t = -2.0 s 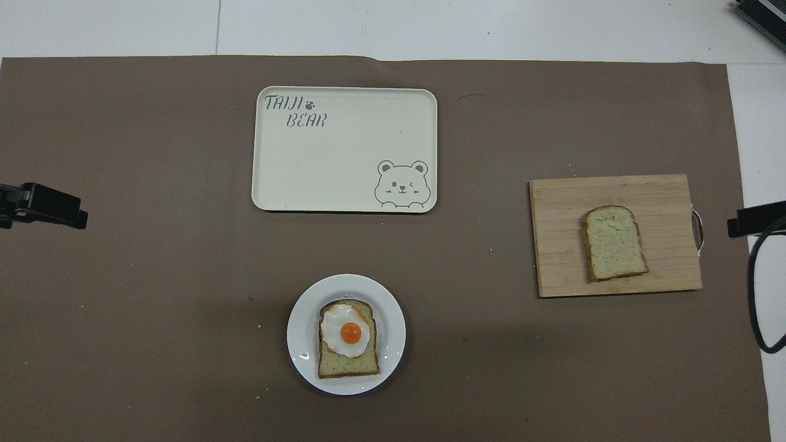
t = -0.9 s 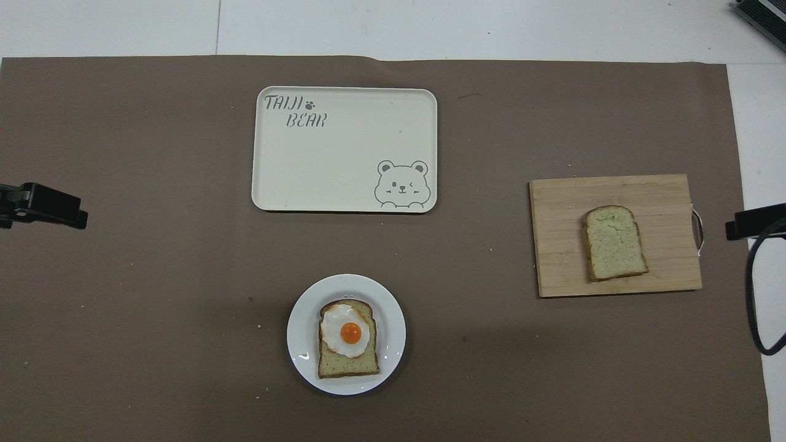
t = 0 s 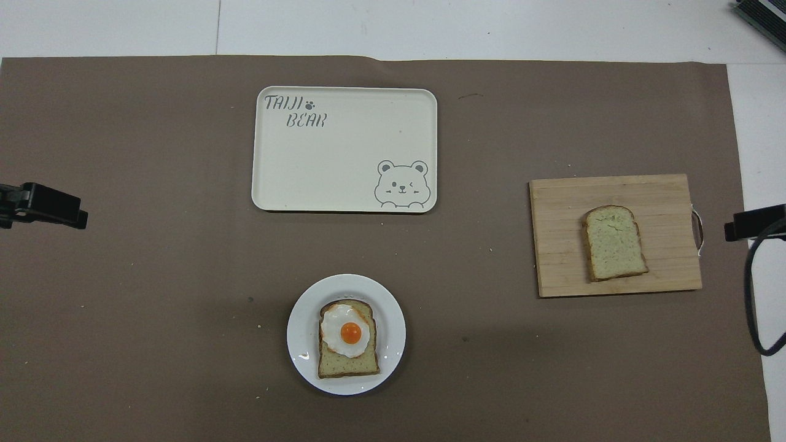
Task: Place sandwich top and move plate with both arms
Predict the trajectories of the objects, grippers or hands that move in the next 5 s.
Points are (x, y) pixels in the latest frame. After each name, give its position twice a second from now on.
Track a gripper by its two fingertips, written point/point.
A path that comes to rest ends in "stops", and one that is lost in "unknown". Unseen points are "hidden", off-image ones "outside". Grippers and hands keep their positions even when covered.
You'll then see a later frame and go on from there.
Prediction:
robot's right gripper: outside/(733, 232) outside/(732, 232) outside/(724, 228) (773, 212)/(705, 216) (726, 185)/(669, 188) (694, 174)/(648, 181) (673, 186)/(634, 200) (650, 207)/(615, 221) (645, 217)/(611, 230) (642, 222)/(611, 234) (628, 227)/(622, 229)

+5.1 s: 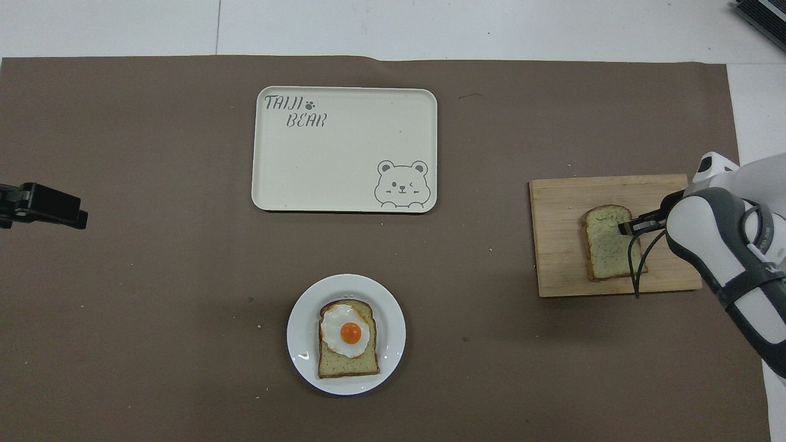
plain bread slice: (614, 242) (613, 241) (610, 239) (607, 233) (599, 239) (552, 245) (492, 262) (435, 291) (389, 328) (352, 342) (338, 343)
robot's right gripper: (628, 227)/(622, 229) (627, 227)/(623, 228) (625, 224)/(622, 225) (629, 218)/(625, 219) (623, 225)/(619, 225) (575, 228)/(571, 229) (521, 240)/(517, 241) (459, 273)/(454, 274) (406, 308)/(402, 309) (377, 325)/(372, 326) (355, 326)/(351, 327)

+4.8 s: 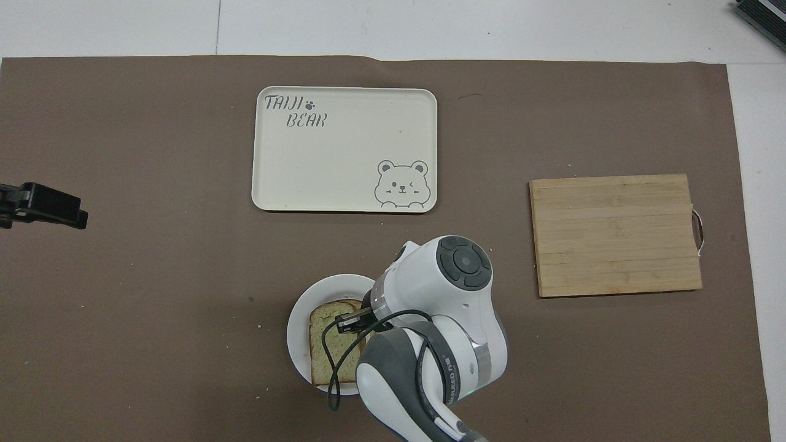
robot's left gripper: (79, 220)/(9, 221) (79, 220)/(9, 221) (79, 220)/(9, 221) (79, 220)/(9, 221) (79, 220)/(9, 221) (78, 219)/(9, 219) (82, 221)/(11, 220) (115, 222)/(53, 220) (147, 241)/(94, 236) (195, 260)/(151, 255) (254, 286)/(220, 284)
robot's right gripper: (359, 325)/(355, 327) (359, 324)/(355, 326) (364, 322)/(360, 324) (389, 307)/(357, 314) (446, 250)/(403, 260) (513, 219)/(467, 233) (567, 192)/(515, 204) (633, 181)/(573, 191) (705, 179)/(636, 187) outside/(721, 203) outside/(728, 216)

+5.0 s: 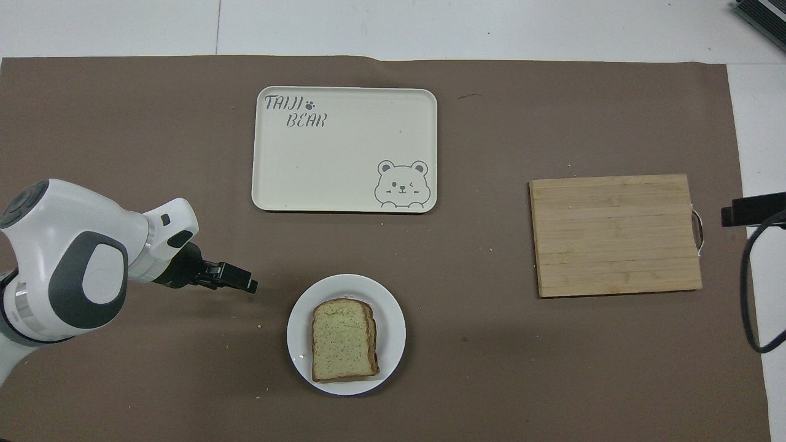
plain bread slice: (341, 340) (341, 340) (341, 340) (341, 340) (341, 340) (344, 339) (346, 334) (338, 312) (326, 273) (319, 226) (324, 184)
round white plate: (346, 334) (346, 334) (346, 334) (346, 334) (346, 334) (348, 334) (349, 329) (342, 307) (332, 267) (325, 222) (329, 182)
bread slice with fried egg: (348, 339) (348, 339) (348, 339) (348, 339) (348, 339) (350, 339) (352, 334) (344, 313) (333, 274) (327, 228) (331, 188)
robot's left gripper: (255, 286)/(220, 284) (279, 304)/(252, 305) (295, 328)/(274, 330) (299, 332)/(286, 333) (301, 333)/(293, 334) (302, 337)/(301, 337) (303, 336)/(302, 337) (292, 317)/(292, 317) (278, 278)/(278, 278) (271, 227)/(271, 227) (273, 185)/(272, 186)
robot's right gripper: outside/(728, 216) outside/(720, 214) outside/(722, 214) outside/(720, 214) outside/(713, 214) stops

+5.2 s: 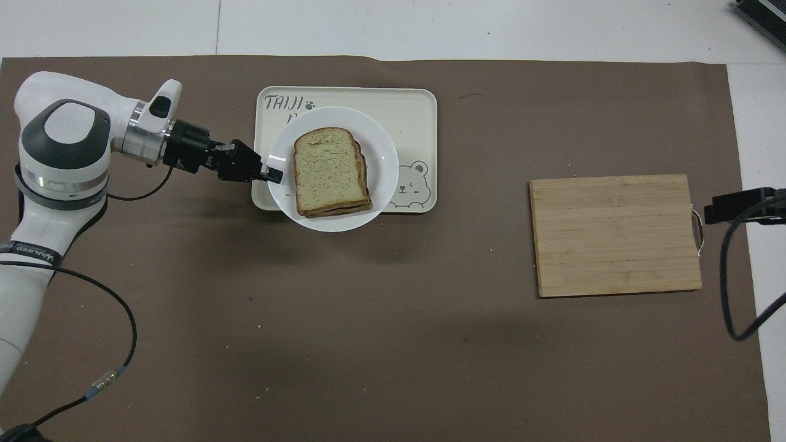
plain bread slice: (328, 171) (334, 152) (337, 142) (339, 147) stops
round white plate: (333, 169) (338, 150) (339, 140) (341, 146) stops
bread slice with fried egg: (335, 174) (340, 156) (343, 146) (345, 151) stops
robot's left gripper: (279, 177)/(279, 178) (288, 158)/(287, 158) (291, 151)/(291, 152) (295, 155)/(294, 156) (295, 154)/(291, 158) (278, 137)/(256, 147) (250, 107)/(215, 105) (200, 79)/(156, 71) (133, 96)/(74, 96) (103, 145)/(40, 148) (103, 193)/(40, 196)

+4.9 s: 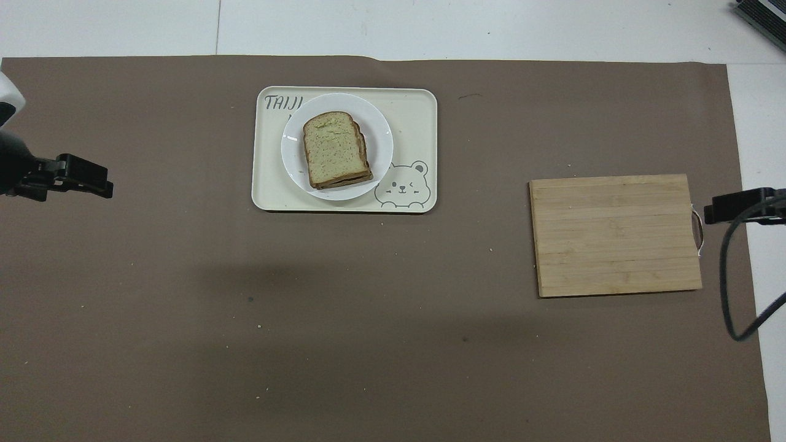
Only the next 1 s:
robot's left gripper: (106, 190)/(44, 194) (87, 203)/(20, 206) (79, 206)/(9, 207)

